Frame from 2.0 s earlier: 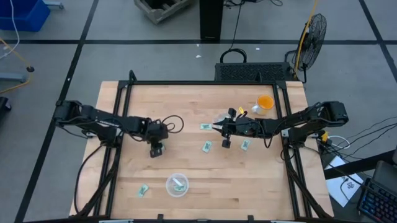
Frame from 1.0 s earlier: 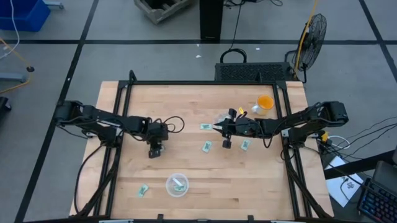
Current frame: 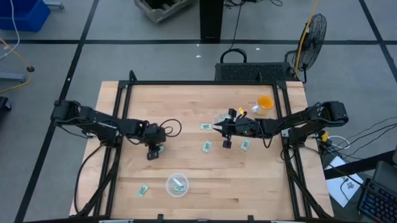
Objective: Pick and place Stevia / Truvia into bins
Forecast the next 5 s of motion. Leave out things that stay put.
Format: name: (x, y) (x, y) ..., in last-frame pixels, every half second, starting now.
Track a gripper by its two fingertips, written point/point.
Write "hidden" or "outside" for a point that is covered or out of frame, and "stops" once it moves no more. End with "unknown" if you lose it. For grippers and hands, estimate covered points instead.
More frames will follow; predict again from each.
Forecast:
green sweetener packet: (161, 148) (161, 147) (165, 148) (170, 153) (177, 159) (176, 173) (179, 181) stops
robot's left gripper: (160, 144)/(160, 150) (160, 145)/(160, 149) (165, 147)/(166, 148) (168, 151)/(168, 152) (178, 159)/(177, 160) (176, 172)/(176, 173) (179, 181)/(178, 183) (179, 179)/(178, 182) (179, 176)/(179, 182) (173, 174)/(172, 179) (142, 181)/(145, 185)

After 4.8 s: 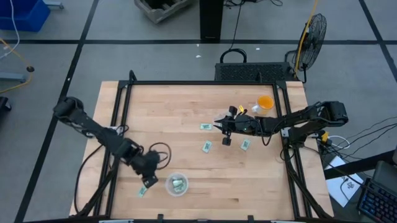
green sweetener packet: (143, 190) hidden hidden hidden (143, 190) (143, 190) (143, 190) hidden hidden hidden (177, 175)
robot's left gripper: (150, 175)/(153, 179) (136, 190)/(140, 193) (135, 192)/(139, 195) (136, 191)/(140, 195) (135, 192)/(139, 196) (136, 192)/(139, 196) (137, 192)/(141, 196) (138, 191)/(139, 192) (154, 179)/(154, 180) (171, 175)/(171, 175) (176, 176)/(176, 177)

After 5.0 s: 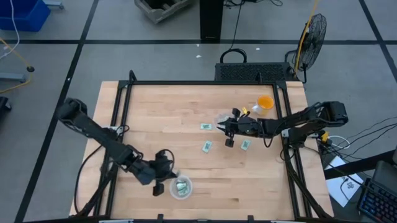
green sweetener packet: (177, 175) (184, 184) (183, 187) stops
green sweetener packet: (245, 144) (245, 144) (245, 144) (245, 144) (245, 144) (245, 144) (245, 144) (245, 144) (245, 144) (244, 142) (239, 131)
robot's left gripper: (176, 176)/(176, 177) (180, 184)/(180, 185) (181, 181)/(181, 185) (190, 159)/(190, 163) (193, 140)/(194, 144) stops
robot's right gripper: (217, 126)/(218, 124) (216, 125)/(217, 122) (216, 125)/(217, 123) (222, 135)/(223, 132) (241, 154)/(240, 151) (244, 153)/(244, 150) (246, 154)/(245, 148) (245, 152)/(244, 146) (246, 149)/(246, 145) (246, 146)/(246, 145) (240, 137)/(240, 137)

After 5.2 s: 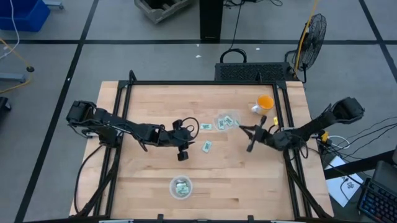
robot's left gripper: (194, 138)/(194, 142) (197, 135)/(197, 139) (197, 132)/(197, 135) (193, 121)/(194, 125) (194, 121)/(197, 126) (198, 121)/(201, 125) (199, 122)/(202, 127) stops
robot's right gripper: (240, 127)/(240, 127) (234, 119)/(234, 119) (235, 117)/(236, 117) (227, 122)/(228, 118) stops

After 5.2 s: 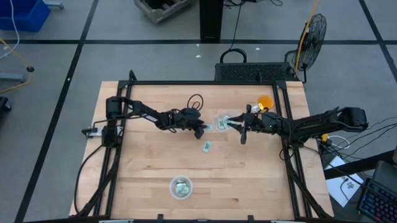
robot's left gripper: (203, 124)/(205, 127) (203, 126)/(204, 127) (203, 126)/(204, 127) (201, 126)/(203, 130) (200, 128)/(203, 131) (199, 130)/(202, 133) (202, 131)/(205, 133) (205, 132)/(205, 132) (206, 130)/(206, 130) (206, 128)/(206, 129) (203, 128)/(203, 133)

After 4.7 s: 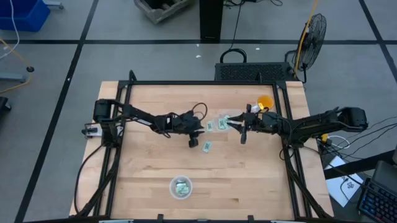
green sweetener packet: (210, 126) (210, 126) (210, 126) (210, 126) (210, 126) (209, 125) (209, 125) (209, 126) (210, 125) (212, 122) (215, 119)
robot's left gripper: (204, 128)/(204, 132) (204, 127)/(204, 132) (207, 125)/(207, 130) (206, 127)/(205, 132) (207, 127)/(206, 132) (207, 127)/(207, 131) (207, 126)/(207, 128) (208, 127)/(208, 128) (210, 124)/(210, 124) (218, 123)/(218, 123) (216, 120)/(217, 121)

